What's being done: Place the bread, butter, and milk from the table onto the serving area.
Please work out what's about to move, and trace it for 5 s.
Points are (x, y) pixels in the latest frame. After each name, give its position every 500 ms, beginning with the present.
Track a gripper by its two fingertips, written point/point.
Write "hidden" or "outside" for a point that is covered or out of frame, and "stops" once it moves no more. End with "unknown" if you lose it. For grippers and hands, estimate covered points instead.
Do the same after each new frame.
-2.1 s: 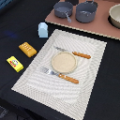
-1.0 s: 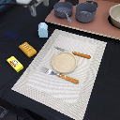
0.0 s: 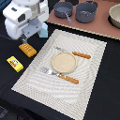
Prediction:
golden toy bread loaf: (28, 49) (28, 49) (28, 49) (28, 49) (29, 48) (30, 45) (32, 43) (36, 38) (44, 41) (53, 40) (62, 41)
gripper: (26, 40)/(38, 31) (21, 45)/(34, 37) (21, 47)/(33, 40) (22, 50)/(33, 43) (22, 51)/(33, 44) (24, 50)/(31, 45) (25, 45)/(34, 40) (29, 37)/(39, 33) (38, 41)/(48, 38) (46, 39)/(56, 35) (55, 40)/(65, 36)

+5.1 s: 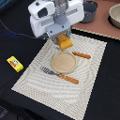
golden toy bread loaf: (64, 41) (64, 49) (65, 58) (66, 63) stops
gripper: (57, 40)/(67, 36) (61, 51)/(71, 46) (60, 59)/(69, 56) (61, 58)/(74, 52) (53, 47)/(68, 41) (34, 38)/(51, 33) (15, 39)/(34, 35) (3, 47)/(21, 40) (1, 56)/(18, 48) (4, 62)/(20, 54) (6, 66)/(21, 58)

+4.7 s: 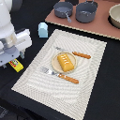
yellow butter pack: (15, 64) (15, 64) (15, 64) (16, 63) (21, 60) (27, 60) (33, 67) (38, 75) (44, 83) (48, 85) (52, 87)
gripper: (5, 64)/(21, 56) (6, 66)/(21, 58) (9, 65)/(20, 59) (11, 63)/(18, 60) (15, 57)/(22, 53) (21, 58)/(29, 54) (26, 65)/(34, 61) (31, 73)/(39, 69) (38, 81)/(46, 77) (45, 85)/(53, 83) (48, 86)/(57, 84)

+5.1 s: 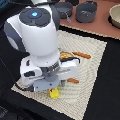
gripper: (46, 87)/(60, 84) (47, 84)/(69, 80) (45, 64)/(69, 60) (42, 53)/(65, 50) (41, 48)/(64, 44) (41, 45)/(63, 41) (41, 43)/(61, 40) (41, 41)/(60, 38) (41, 39)/(59, 36) (39, 38)/(56, 34) (37, 35)/(53, 31)

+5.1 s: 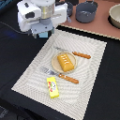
light blue milk carton: (43, 30) (43, 30) (43, 30) (43, 30) (43, 30) (43, 30) (43, 30) (43, 30) (43, 30) (44, 29) (52, 23)
gripper: (37, 35)/(52, 31) (34, 31)/(49, 27) (38, 22)/(50, 16) (43, 21)/(49, 12) (45, 22)/(48, 13) (46, 26)/(49, 16) (46, 30)/(48, 21) (45, 32)/(46, 23) (44, 32)/(45, 23) (44, 31)/(45, 25) (52, 23)/(53, 18)

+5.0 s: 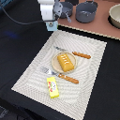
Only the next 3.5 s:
light blue milk carton: (52, 23) (60, 18) (68, 23) (76, 28) (76, 34) (75, 39) (74, 42) (74, 42)
gripper: (52, 23)/(53, 18) (60, 17)/(62, 11) (68, 19)/(70, 13) (75, 28)/(77, 22) (76, 36)/(79, 29) (74, 41)/(77, 34) (73, 46)/(77, 36) (77, 42)/(83, 31)

